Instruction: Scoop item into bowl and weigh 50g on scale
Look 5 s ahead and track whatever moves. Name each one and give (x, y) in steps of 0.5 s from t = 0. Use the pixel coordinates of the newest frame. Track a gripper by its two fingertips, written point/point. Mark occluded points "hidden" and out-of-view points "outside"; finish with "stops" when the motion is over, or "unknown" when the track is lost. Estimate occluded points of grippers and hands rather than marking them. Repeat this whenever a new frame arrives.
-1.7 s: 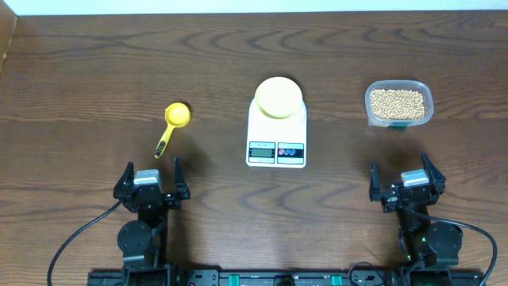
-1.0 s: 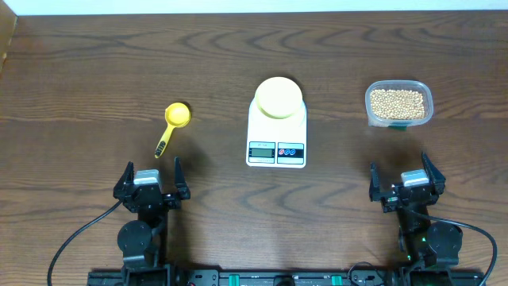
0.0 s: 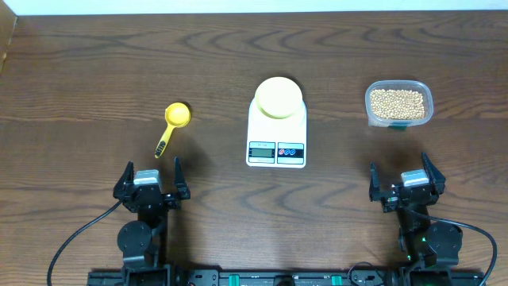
robot's left gripper: (133, 162)/(176, 159) (135, 156)/(178, 155) (140, 109)/(183, 113) (152, 87)/(190, 92) (161, 97)/(191, 107) (155, 96)/(180, 104) (159, 102)/(177, 108) (164, 109)/(176, 113) (164, 110)/(176, 113) (168, 110)/(176, 112) (173, 111)/(174, 112)

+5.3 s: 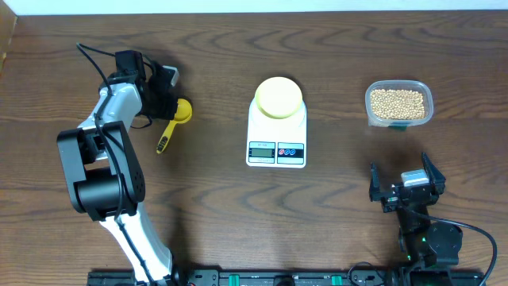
yellow measuring scoop: (175, 122) (181, 101) (186, 81) (199, 65) (224, 61) (244, 63) (242, 53) (242, 53) (254, 59) (257, 68) (263, 74)
robot's left gripper: (172, 107)/(173, 108) (158, 73)/(159, 72) (166, 71)/(166, 70) (183, 61)/(184, 60) (212, 64)/(213, 62) (230, 68)/(231, 66) (227, 58)/(228, 56) (226, 56)/(226, 55) (237, 60)/(238, 59) (240, 71)/(240, 70) (255, 84)/(255, 83)
robot's right gripper: (373, 163)/(419, 155) (373, 163)/(419, 155) (373, 163)/(419, 155) (373, 163)/(419, 155) (373, 163)/(419, 155) (360, 165)/(407, 147) (347, 152)/(387, 117) (328, 88)/(344, 60) (310, 89)/(318, 79) (273, 75)/(282, 72) (276, 75)/(282, 74)

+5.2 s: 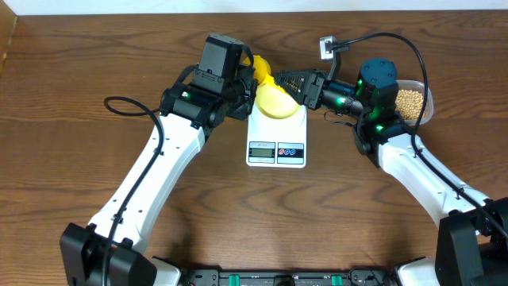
yellow measuring scoop: (266, 75) (265, 75) (266, 78) (306, 72) (346, 67) (373, 65) (378, 68) stops
robot's left gripper: (254, 84)/(255, 83) (252, 84)/(253, 82) (254, 90)/(258, 79) (250, 88)/(257, 66) (207, 61)/(222, 46) (235, 101)/(257, 102) (289, 150)/(304, 157) (290, 152)/(304, 158) (284, 151)/(298, 157) stops
robot's right gripper: (276, 76)/(281, 76) (269, 82)/(273, 82) (271, 86)/(271, 86) (303, 79)/(303, 79) (344, 64)/(344, 64) (377, 72)/(377, 72) stops

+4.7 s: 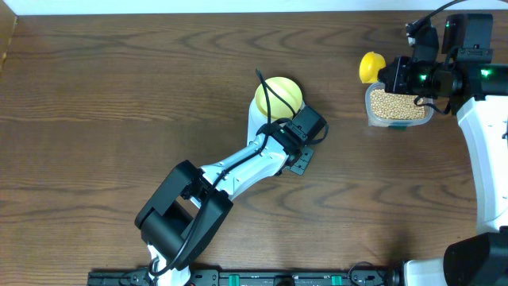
robot's left gripper: (285, 153)/(299, 160) (286, 152)/(300, 160) (286, 152)/(300, 160) (283, 150)/(297, 157) (285, 145)/(299, 153) (284, 146)/(298, 155) (284, 149)/(297, 158) (284, 152)/(298, 160) (285, 152)/(299, 160) (286, 147)/(303, 157) (277, 108)/(309, 125)

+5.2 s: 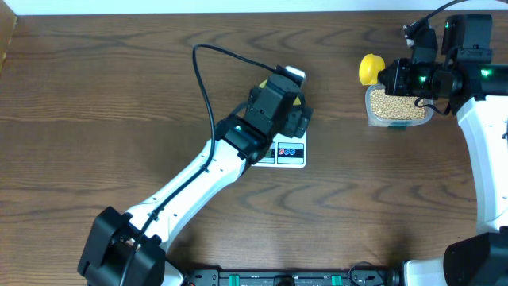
yellow measuring scoop: (379, 72) (393, 51) (421, 33) (432, 53) (430, 65) (427, 69) (424, 73) stops
robot's left gripper: (271, 95)/(305, 109) (142, 21)/(182, 13) (76, 41)/(105, 18) (80, 45)/(108, 20) (108, 70)/(134, 47) (209, 103)/(245, 99) (260, 131)/(261, 131) (277, 146)/(278, 147) (285, 142)/(286, 142) (282, 149)/(283, 150) (283, 148)/(284, 149)
robot's right gripper: (380, 76)/(380, 76) (389, 51)/(389, 51) (429, 35)/(429, 35) (431, 57)/(431, 57) (427, 73)/(427, 73) (424, 75)/(424, 75) stops

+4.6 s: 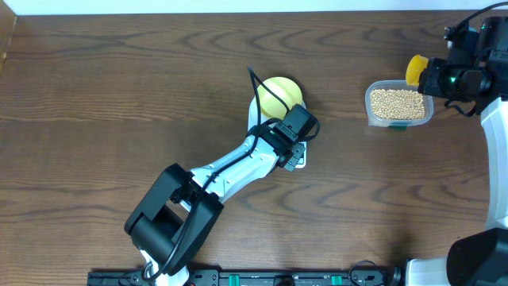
yellow measuring scoop: (424, 73) (424, 73) (424, 73) (424, 73) (424, 74) (423, 74) (426, 70) (438, 59) (446, 52) (441, 52) (430, 52)
robot's left gripper: (283, 148)/(284, 149) (282, 149)/(283, 150) (282, 151)/(283, 151) (281, 150)/(282, 150) (284, 133)/(286, 134) (283, 141)/(284, 141) (280, 124)/(282, 125) (141, 38)/(142, 38) (118, 82)/(120, 82) (112, 77)/(149, 65) (159, 109)/(196, 100)
robot's right gripper: (422, 76)/(422, 76) (422, 76)/(422, 76) (422, 76)/(422, 76) (422, 76)/(422, 76) (422, 77)/(422, 77) (422, 78)/(422, 78) (424, 72)/(424, 72) (435, 70)/(435, 70) (439, 57)/(439, 57) (441, 56)/(441, 56) (421, 57)/(421, 57)

